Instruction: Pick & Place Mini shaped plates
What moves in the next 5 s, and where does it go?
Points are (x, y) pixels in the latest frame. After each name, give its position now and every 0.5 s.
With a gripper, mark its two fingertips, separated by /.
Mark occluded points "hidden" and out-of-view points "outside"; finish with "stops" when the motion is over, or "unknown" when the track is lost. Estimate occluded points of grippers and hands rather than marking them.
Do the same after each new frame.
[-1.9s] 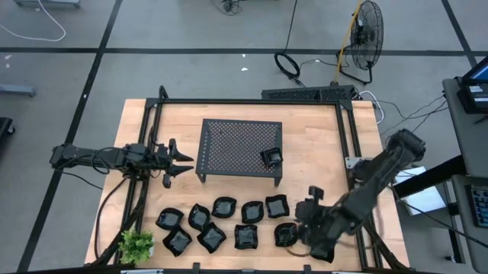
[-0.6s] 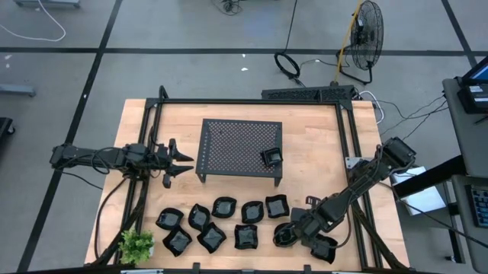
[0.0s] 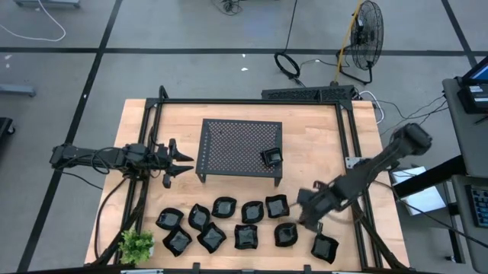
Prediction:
small black square dish: (271, 157) (271, 157) (268, 155) (272, 156) (274, 158) (274, 159) (274, 159) (271, 153) (266, 141) (265, 130) (265, 125)
robot's right gripper: (308, 212)/(308, 212) (283, 154)/(283, 154) (274, 148)/(274, 148) (278, 147)/(278, 147) (277, 149)/(279, 147) (277, 171)/(278, 167) (276, 173)/(276, 173) (272, 163)/(272, 163) (267, 149)/(267, 149) (266, 137)/(266, 137) (267, 140)/(267, 140)

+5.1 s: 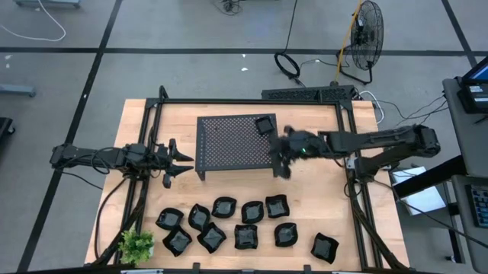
black square mini plate: (325, 248) (325, 248) (325, 248) (325, 248) (325, 248) (325, 248) (325, 247) (316, 240) (296, 227) (279, 158) (271, 152)
robot's right gripper: (267, 152)/(267, 152) (299, 239)/(296, 230) (320, 237)/(322, 227) (325, 245)/(327, 235) (322, 238)/(323, 237) (318, 237)/(319, 235) (323, 245)/(325, 237) (324, 242)/(324, 242) (300, 217)/(300, 217) (283, 154)/(283, 154) (275, 148)/(275, 148)

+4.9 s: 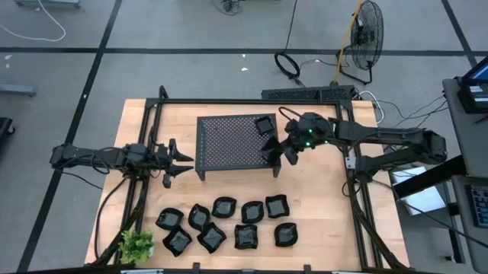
black square mini plate: (278, 206) (278, 206) (278, 206) (278, 206) (278, 206) (278, 206) (277, 205) (277, 204) (276, 205) (265, 196) (264, 145)
robot's right gripper: (276, 147)/(276, 147) (271, 149)/(272, 145) (282, 186)/(280, 182) (266, 178)/(266, 178) (269, 163)/(269, 163) (272, 204)/(272, 196) (276, 200)/(276, 193) (279, 196)/(279, 191) (280, 197)/(280, 197) (268, 185)/(268, 185) (272, 139)/(272, 139)

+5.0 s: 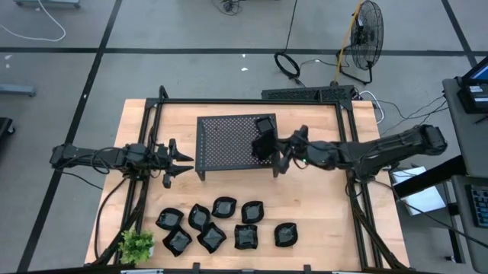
robot's right gripper: (272, 139)/(272, 139) (272, 140)/(272, 140) (269, 146)/(269, 146) (269, 142)/(269, 142) (268, 141)/(268, 141) (267, 133)/(267, 133) (268, 128)/(268, 128) (269, 135)/(269, 135) (268, 137)/(268, 136) (263, 133)/(263, 127) (279, 167)/(279, 163)

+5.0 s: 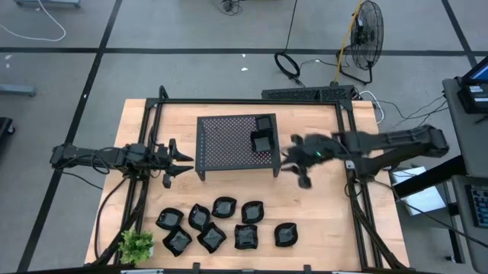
robot's left gripper: (195, 160)/(194, 167) (194, 160)/(194, 167) (193, 155)/(192, 163) (189, 149)/(188, 156) (211, 166)/(211, 173) (172, 220)/(179, 224) (169, 230)/(182, 237) (166, 225)/(176, 232) (169, 229)/(176, 234) (165, 227)/(172, 231) (176, 229)/(182, 233)
robot's right gripper: (279, 167)/(279, 163) (299, 181)/(298, 179) (302, 181)/(301, 177) (301, 173)/(301, 169) (303, 168)/(304, 164) stops

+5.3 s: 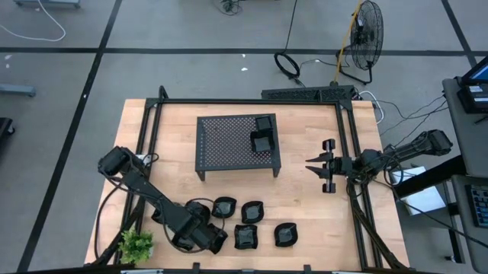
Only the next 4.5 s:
black square mini plate: (184, 238) (179, 236) (177, 234) (177, 234) (177, 234) (177, 234) (178, 232) (194, 214) (236, 181) (257, 165)
robot's left gripper: (180, 226)/(187, 231) (172, 232)/(180, 235) (171, 233)/(179, 235) (171, 233)/(179, 235) (171, 233)/(179, 235) (174, 234)/(175, 234) (170, 232)/(171, 232) (177, 211)/(177, 211) (228, 173)/(228, 173) (246, 159)/(246, 159)
robot's right gripper: (304, 168)/(304, 164) (304, 168)/(304, 164) (304, 168)/(304, 164) (304, 168)/(304, 164) (304, 168)/(304, 164) (304, 168)/(304, 164) (304, 168)/(304, 164) (304, 168)/(304, 164) (301, 174)/(301, 169) (282, 191)/(282, 179)

